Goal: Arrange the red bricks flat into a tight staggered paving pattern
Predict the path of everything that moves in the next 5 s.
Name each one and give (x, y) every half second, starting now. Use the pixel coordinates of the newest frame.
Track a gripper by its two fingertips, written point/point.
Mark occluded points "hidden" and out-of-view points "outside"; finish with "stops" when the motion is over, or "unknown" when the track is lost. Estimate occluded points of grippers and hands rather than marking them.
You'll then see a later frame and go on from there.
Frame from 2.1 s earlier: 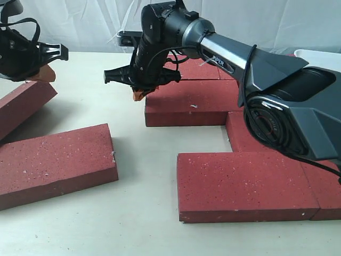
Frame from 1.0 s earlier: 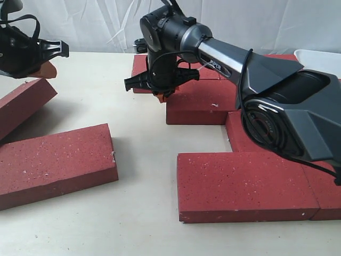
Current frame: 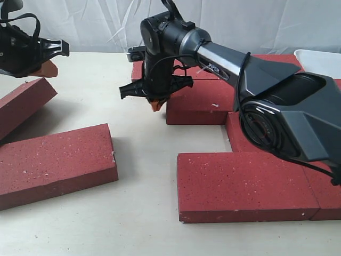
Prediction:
red brick with white chip: (216, 101) (216, 101) (216, 101) (216, 101) (216, 101) (216, 101) (218, 101) (221, 101) stops
robot's left gripper: (55, 70)/(55, 70) (56, 70)/(56, 70) (56, 70)/(56, 70) (56, 70)/(57, 70) (57, 70)/(57, 69) (57, 70)/(57, 70) (57, 70)/(57, 70) (57, 70)/(57, 70) (57, 70)/(57, 70) (71, 74)/(72, 74) (52, 127)/(52, 127)
robot's right gripper: (154, 109)/(154, 109) (147, 113)/(148, 113) (159, 108)/(159, 108) (150, 98)/(150, 98) (144, 95)/(144, 95) (166, 105)/(166, 105) (155, 105)/(155, 105) (169, 111)/(169, 111) (151, 92)/(151, 92) (155, 71)/(155, 71) (159, 105)/(159, 105)

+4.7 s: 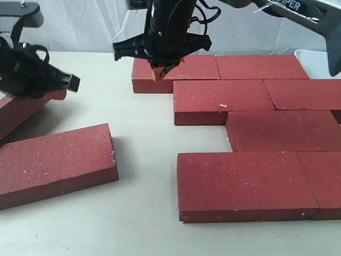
speckled red brick: (51, 165) (51, 165) (51, 165) (51, 165) (61, 161) (77, 154) (78, 153) (81, 153) (97, 149) (116, 145) (116, 145)
red brick: (7, 115) (7, 115) (7, 115) (7, 115) (11, 113) (16, 111) (16, 111) (17, 112) (24, 114) (32, 117) (32, 117)
robot's left gripper: (63, 94)/(63, 94) (51, 132)/(51, 133) (69, 146)/(69, 146) (47, 151)/(47, 151) (64, 154)/(64, 154) (91, 138)/(91, 138) (106, 124)/(106, 124) (88, 141)/(88, 141) (115, 137)/(115, 137) (131, 134)/(131, 134) (132, 129)/(133, 129)
robot's right gripper: (155, 79)/(155, 79) (183, 99)/(184, 99) (215, 99)/(216, 99) (217, 103)/(217, 103) (216, 102)/(216, 102) (215, 101)/(215, 101) stops

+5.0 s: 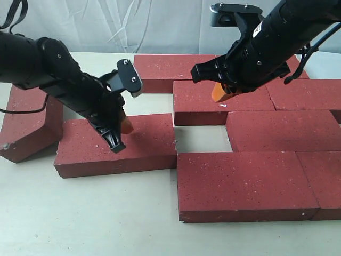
robot's left gripper: (132, 129)/(133, 129) (89, 98)/(89, 98) (61, 114)/(61, 114) (47, 120)/(47, 120) (60, 138)/(60, 138) (67, 138)/(67, 138) (69, 135)/(69, 135) (61, 137)/(61, 137) (65, 142)/(65, 142) (68, 140)/(69, 140) (64, 142)/(64, 143)
robot's right gripper: (214, 99)/(214, 99) (214, 99)/(214, 99) (214, 99)/(214, 99) (214, 99)/(214, 99) (214, 99)/(214, 99) (214, 98)/(214, 98) (211, 105)/(211, 105) (171, 150)/(171, 150) (157, 168)/(157, 168) (155, 163)/(155, 163) (157, 171)/(157, 171)

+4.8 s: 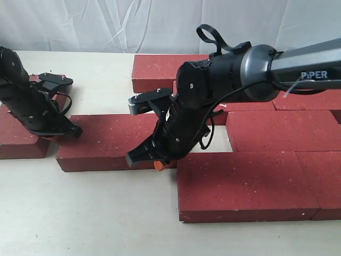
robot's left gripper: (66, 142)/(66, 142) (68, 141)/(68, 141) (70, 142)/(70, 142) (74, 144)/(74, 144) (69, 146)/(69, 146) (53, 140)/(53, 140) (70, 149)/(71, 149) (69, 148)/(69, 148) (70, 146)/(70, 146) (71, 146)/(71, 146) (67, 144)/(68, 144)
robot's right gripper: (157, 168)/(157, 168) (156, 166)/(156, 166) (155, 167)/(155, 167) (155, 167)/(155, 167) (155, 167)/(155, 167) (155, 167)/(155, 167) (155, 166)/(155, 166) (156, 169)/(156, 169) (158, 165)/(158, 165) (159, 165)/(159, 165) (186, 105)/(186, 105)

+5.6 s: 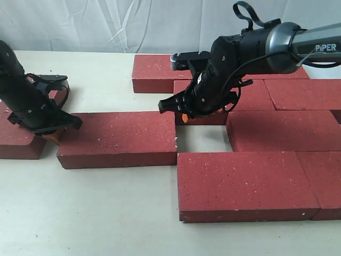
speckled red brick: (118, 139) (117, 139) (117, 139) (116, 139) (115, 139) (119, 138) (124, 139) (129, 139) (133, 140) (138, 140) (143, 140)
robot's left gripper: (67, 144)/(67, 144) (67, 144)/(67, 144) (63, 143)/(64, 143) (62, 141)/(63, 141) (65, 141)/(65, 141) (70, 139)/(70, 139) (75, 141)/(75, 141) (76, 142)/(76, 142) (71, 145)/(71, 145) (86, 149)/(86, 149) (89, 145)/(89, 145)
robot's right gripper: (185, 121)/(186, 121) (183, 117)/(183, 117) (183, 117)/(183, 117) (183, 129)/(183, 129) (172, 136)/(172, 136) (176, 136)/(176, 136) (183, 133)/(183, 133) (191, 132)/(191, 132) (207, 114)/(207, 114) (224, 112)/(224, 112) (223, 109)/(223, 109)

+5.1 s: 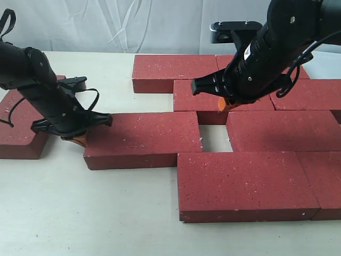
speckled red brick: (144, 140) (165, 139) (175, 138) stops
red brick: (26, 116) (26, 116) (26, 116) (26, 116) (26, 116) (26, 116) (27, 116) (36, 118) (55, 127) (55, 127) (57, 132)
robot's left gripper: (92, 145)/(92, 145) (111, 144)/(112, 144) (124, 144)/(125, 144) (128, 143)/(128, 143) (119, 146)/(119, 146) (68, 94)/(69, 94) (24, 106)/(24, 106) (41, 120)/(41, 120) (51, 89)/(51, 89) (42, 110)/(43, 110) (48, 123)/(48, 123)

